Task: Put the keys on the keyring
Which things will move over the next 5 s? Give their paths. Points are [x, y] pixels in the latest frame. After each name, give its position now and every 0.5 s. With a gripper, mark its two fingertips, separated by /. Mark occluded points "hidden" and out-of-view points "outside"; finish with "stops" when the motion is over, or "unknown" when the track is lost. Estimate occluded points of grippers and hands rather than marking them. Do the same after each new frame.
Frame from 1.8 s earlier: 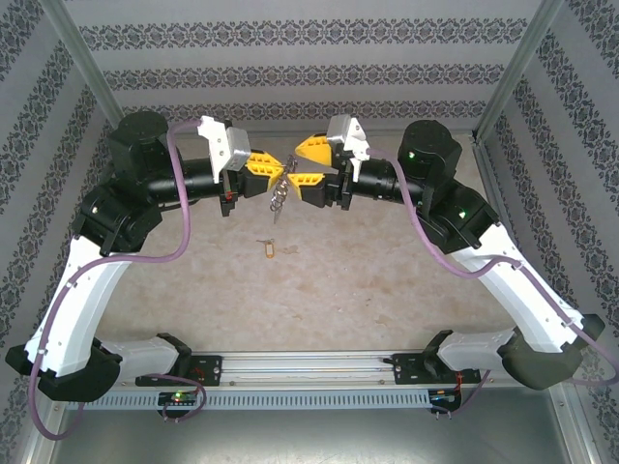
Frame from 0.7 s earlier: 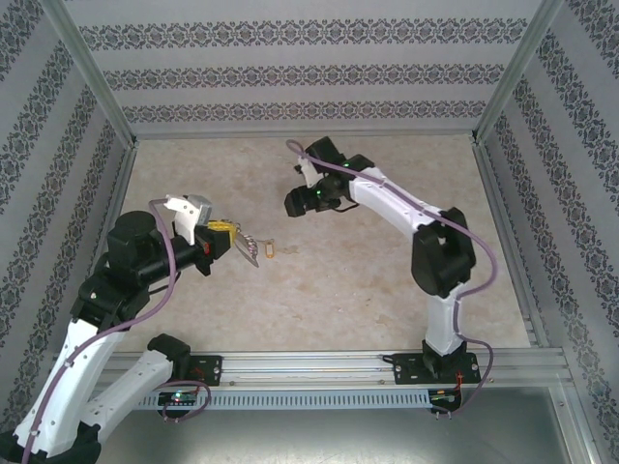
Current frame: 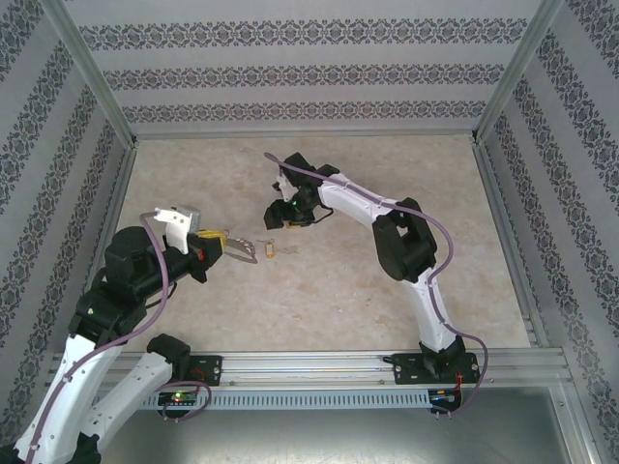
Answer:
metal key holder with rings: [239, 248] [236, 253] [234, 251] [233, 248] [235, 249] [238, 251] [235, 250] [237, 246] [248, 236] [259, 226] [270, 216]
key with yellow tag: [269, 247] [269, 247] [269, 247] [269, 247] [269, 247] [269, 247] [269, 247] [273, 242] [287, 222] [293, 210] [291, 207]
robot's left gripper: [225, 236]/[225, 236] [224, 239]/[224, 239] [223, 237]/[223, 237] [225, 236]/[225, 236] [226, 237]/[226, 237] [226, 237]/[226, 237] [226, 237]/[226, 237] [226, 237]/[226, 237] [236, 234]/[236, 234] [255, 208]/[255, 208] [266, 198]/[266, 198]
robot's right gripper: [271, 227]/[288, 226] [264, 235]/[277, 235] [267, 238]/[278, 237] [268, 239]/[278, 239] [270, 240]/[276, 240] [268, 239]/[273, 240] [269, 240]/[272, 240] [270, 240]/[271, 240] [278, 217]/[279, 217] [294, 199]/[294, 198] [293, 201]/[293, 200]

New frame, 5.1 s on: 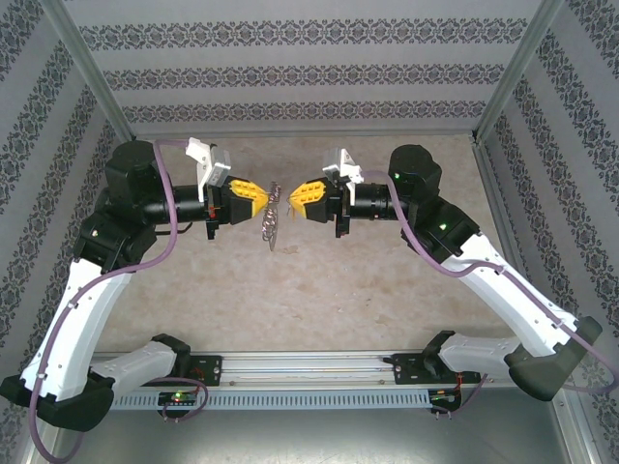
key with yellow tag: [291, 207] [284, 206] [280, 205] stops
robot's right gripper: [291, 201]/[291, 200] [284, 200]/[284, 199] [279, 197]/[279, 196] stops

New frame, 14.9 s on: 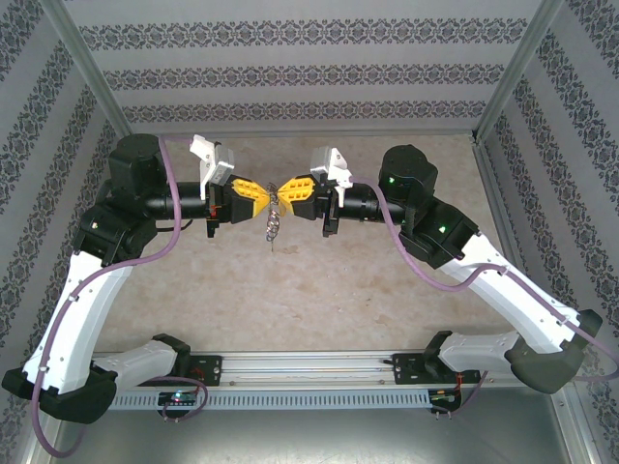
metal key holder with rings: [273, 215] [273, 215] [274, 214] [275, 213] [275, 213] [276, 213] [263, 200] [255, 196] stops
key with yellow tag: [281, 205] [282, 206] [282, 204] [283, 203] [284, 203] [285, 203] [285, 201] [285, 200] [272, 195] [264, 194] [263, 192]
robot's left gripper: [269, 198]/[269, 198] [269, 198]/[269, 198] [269, 198]/[269, 198] [270, 197]/[270, 197] [271, 195]/[271, 195] [271, 195]/[271, 195] [258, 181]/[258, 181] [249, 172]/[249, 172] stops
robot's right gripper: [279, 196]/[279, 195] [280, 196]/[280, 195] [280, 196]/[280, 195] [280, 192]/[280, 191] [281, 191]/[281, 189] [283, 191]/[283, 190] [285, 192]/[285, 191] [289, 183]/[289, 182] [273, 186]/[273, 185] [263, 181]/[263, 180] [263, 179]/[263, 178]

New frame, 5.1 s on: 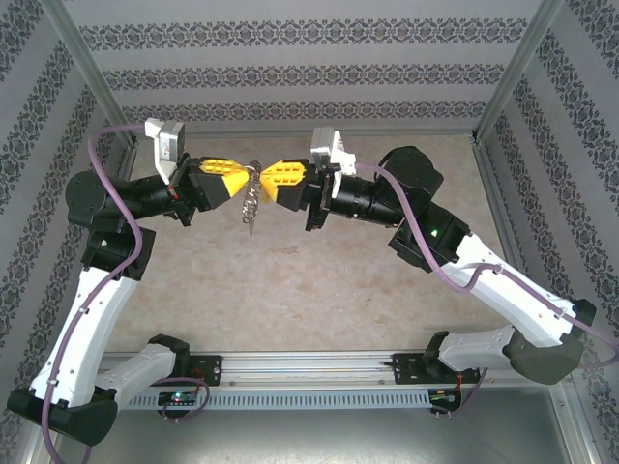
robot's left gripper: [247, 174]/[247, 174] [248, 174]/[248, 174] [250, 181]/[250, 181] [252, 180]/[252, 180] [252, 182]/[252, 182] [253, 184]/[253, 184] [250, 191]/[250, 191] stops
robot's right gripper: [262, 179]/[262, 178] [262, 178]/[262, 177] [266, 177]/[266, 176] [264, 177]/[264, 176] [261, 176]/[261, 175] [264, 176]/[264, 175] [271, 183]/[271, 181] [261, 190]/[261, 189] [253, 186]/[253, 184] stops

